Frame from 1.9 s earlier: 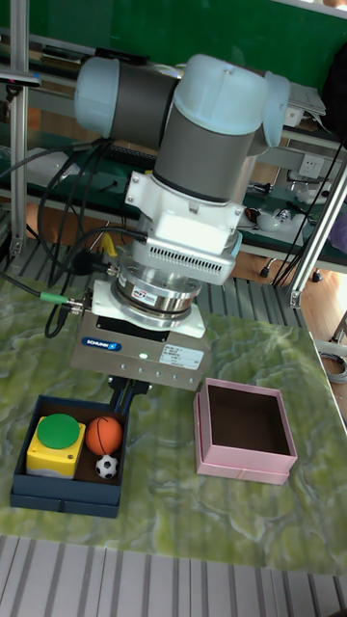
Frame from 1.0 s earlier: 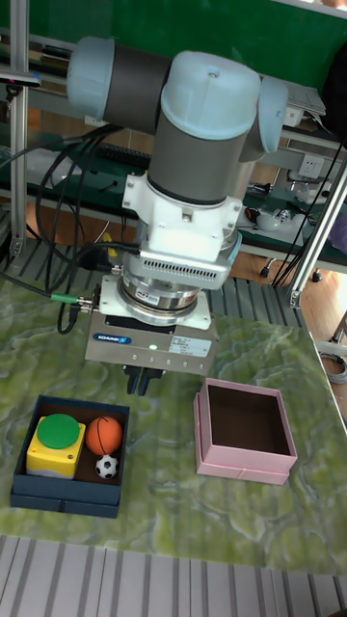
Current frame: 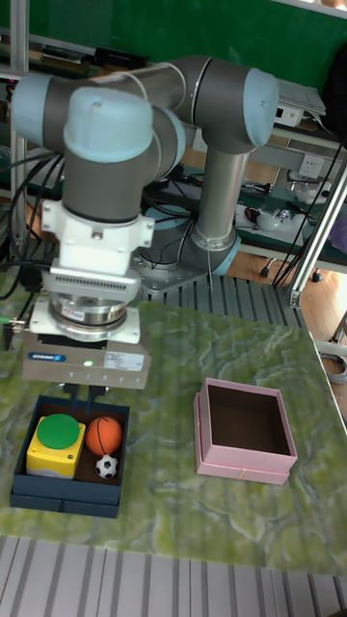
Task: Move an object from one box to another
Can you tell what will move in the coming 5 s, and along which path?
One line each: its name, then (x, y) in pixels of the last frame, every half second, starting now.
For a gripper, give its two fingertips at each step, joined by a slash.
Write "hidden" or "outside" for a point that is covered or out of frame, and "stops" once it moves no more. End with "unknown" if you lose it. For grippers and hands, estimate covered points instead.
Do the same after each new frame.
robot gripper: (73, 413)/(88, 414) (58, 422)/(87, 423) (42, 432)/(86, 432) (33, 438)/(86, 436) (36, 435)/(88, 433) (37, 433)/(88, 431) (36, 433)/(86, 430) (35, 433)/(85, 429) (26, 444)/(92, 433) stops

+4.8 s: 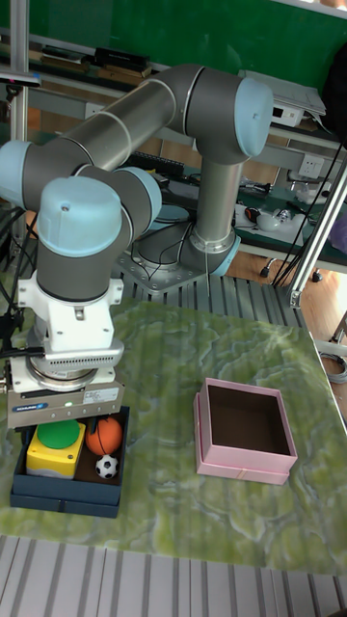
yellow box with green push button: (56, 446) (56, 446) (56, 446) (56, 446) (56, 447) (57, 447) (57, 446) (57, 446) (63, 442) (77, 434) (97, 426)
small soccer ball: (107, 467) (107, 467) (107, 467) (107, 467) (107, 467) (107, 467) (107, 467) (107, 468) (107, 469) (107, 473) (107, 476)
robot gripper: (26, 445)/(92, 433) (26, 444)/(92, 434) (27, 443)/(92, 434) (28, 443)/(91, 435) (34, 441)/(87, 435) (38, 439)/(84, 436) (38, 436)/(84, 434) (39, 433)/(85, 432) (44, 428)/(92, 428) (58, 418)/(107, 418) (78, 408)/(128, 409)

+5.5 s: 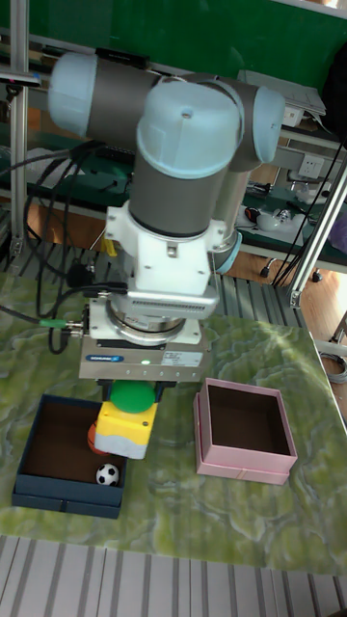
yellow box with green push button: (127, 419) (160, 414) (180, 411) (178, 409) (186, 407) (209, 406) (234, 406) (254, 407) (261, 410) (267, 415) (268, 424)
robot gripper: (107, 401)/(157, 402) (142, 396)/(190, 399) (162, 394)/(209, 396) (161, 393)/(206, 391) (170, 392)/(213, 387) (194, 390)/(236, 387) (220, 390)/(262, 387) (240, 392)/(280, 389) (248, 397)/(285, 390) (255, 404)/(289, 393) (256, 415)/(290, 404)

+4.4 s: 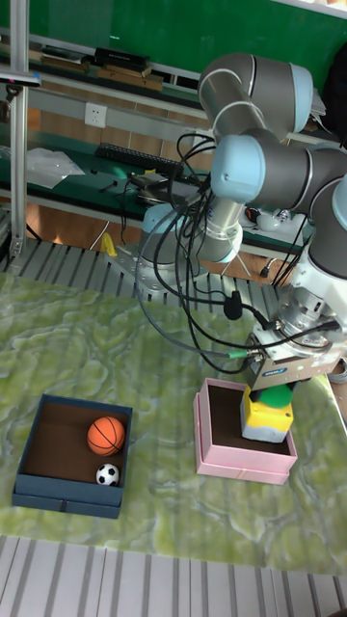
yellow box with green push button: (267, 413) (268, 422) (268, 432) (268, 433) (268, 435) (268, 436) stops
robot gripper: (255, 401)/(289, 390) (256, 413)/(290, 401) (256, 424)/(290, 413) (257, 426)/(290, 414) (257, 429)/(291, 416) (258, 431)/(292, 418) (259, 432)/(293, 420) (260, 434)/(294, 422) (252, 432)/(283, 422) (235, 431)/(263, 421) (189, 432)/(220, 422)

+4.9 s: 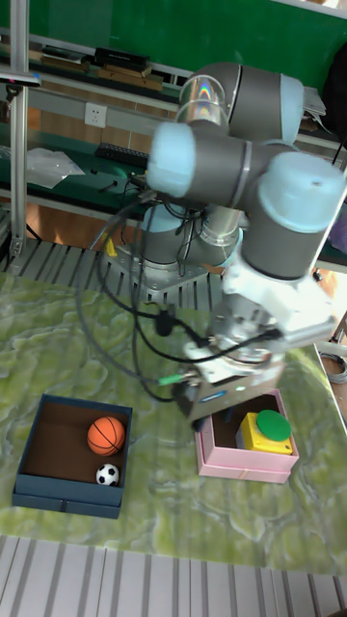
robot gripper: (197, 431)/(228, 421) (158, 438)/(188, 426) (119, 444)/(149, 431) (87, 448)/(115, 435) (87, 443)/(107, 434) (87, 442)/(108, 432) (86, 444)/(115, 429) (86, 446)/(122, 425) (86, 448)/(122, 427) (86, 454)/(120, 431) (85, 455)/(120, 433)

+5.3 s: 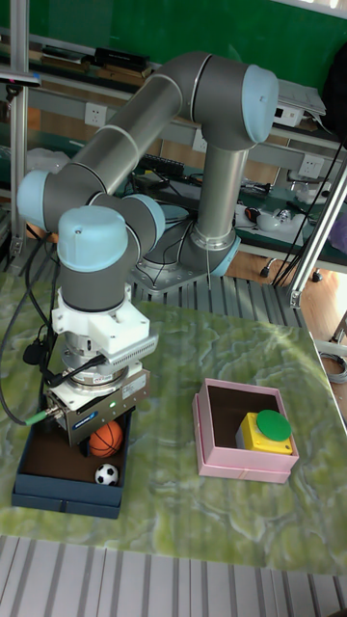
small orange basketball: (105, 438) (103, 439) (102, 439) (101, 440) (99, 441) (98, 440) (97, 439) (96, 438) (96, 438) (96, 437) (95, 430)
small soccer ball: (106, 476) (106, 475) (106, 474) (106, 472) (106, 470) (106, 468) (106, 466) stops
robot gripper: (85, 455)/(119, 433) (85, 457)/(117, 433) (83, 458)/(117, 434) (82, 459)/(116, 436) (80, 460)/(116, 437) (78, 457)/(115, 435) (76, 455)/(114, 434) (76, 453)/(113, 433) (77, 453)/(112, 433) (78, 451)/(111, 431) (76, 443)/(112, 424)

